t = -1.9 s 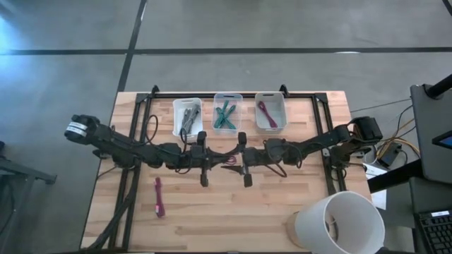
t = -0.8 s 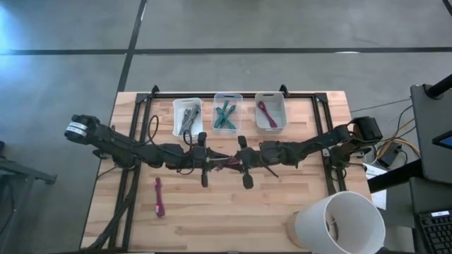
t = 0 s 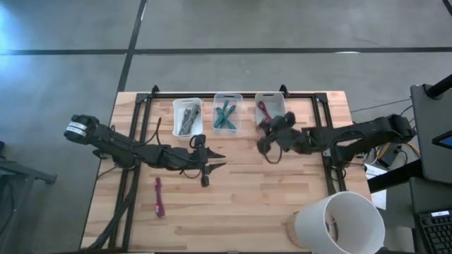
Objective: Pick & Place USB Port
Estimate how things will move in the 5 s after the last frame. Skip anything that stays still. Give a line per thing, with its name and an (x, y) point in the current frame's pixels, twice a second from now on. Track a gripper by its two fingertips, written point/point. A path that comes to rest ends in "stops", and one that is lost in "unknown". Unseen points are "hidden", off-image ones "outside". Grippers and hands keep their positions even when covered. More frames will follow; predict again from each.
purple coiled USB cable: (262, 126) (265, 111) (264, 113) (264, 115) stops
purple coiled USB cable: (159, 198) (159, 198) (159, 198) (159, 198) (159, 198) (159, 198) (159, 198) (159, 198) (159, 198) (159, 198) (174, 191)
robot's left gripper: (225, 156)/(226, 162) (226, 156)/(226, 162) (225, 156)/(226, 162) (225, 156)/(226, 162) (225, 156)/(226, 162) (223, 159)/(224, 165) (194, 168)/(197, 172) (169, 189)/(173, 192) (156, 198)/(162, 200) (158, 196)/(163, 198) (167, 194)/(167, 194)
robot's right gripper: (260, 124)/(261, 124) (270, 110)/(270, 110) (267, 119)/(268, 119) (267, 120)/(268, 119) (260, 121)/(263, 119) (242, 134)/(244, 131) (244, 155)/(245, 152) (245, 156)/(246, 153) (242, 155)/(242, 152) stops

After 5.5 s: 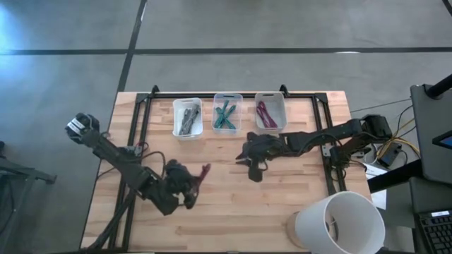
purple coiled USB cable: (199, 181) (216, 172) (223, 169) (223, 168) (223, 167) (225, 167) (236, 153) (255, 130) (264, 109) (268, 116) (268, 116)
robot's left gripper: (200, 179)/(200, 179) (217, 169)/(217, 169) (222, 170)/(222, 170) (222, 168)/(222, 169) (223, 165)/(223, 165) (222, 165)/(222, 165) (220, 161)/(221, 167) stops
robot's right gripper: (236, 163)/(236, 160) (231, 174)/(230, 169) (226, 173)/(224, 167) (224, 171)/(223, 166) (224, 169)/(223, 167) (224, 167)/(223, 166) (227, 169)/(227, 169) (254, 132)/(254, 132) (271, 104)/(271, 104) (268, 106)/(268, 106) (266, 113)/(267, 112)

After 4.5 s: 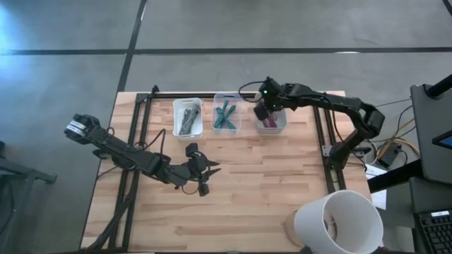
robot's left gripper: (219, 162)/(221, 167) (219, 162)/(220, 167) (218, 162)/(220, 168) (218, 162)/(220, 168) (218, 162)/(219, 167) (202, 157)/(203, 163) (194, 150)/(194, 156) (186, 135)/(187, 140) (176, 133)/(177, 138) stops
robot's right gripper: (268, 106)/(268, 106) (266, 113)/(267, 112) (266, 116)/(266, 115) (264, 118)/(267, 116) (257, 124)/(259, 121) (262, 155)/(262, 151) (273, 169)/(273, 165) (285, 163)/(284, 161) (290, 162)/(290, 159) (295, 160)/(295, 157) (294, 161)/(293, 158)

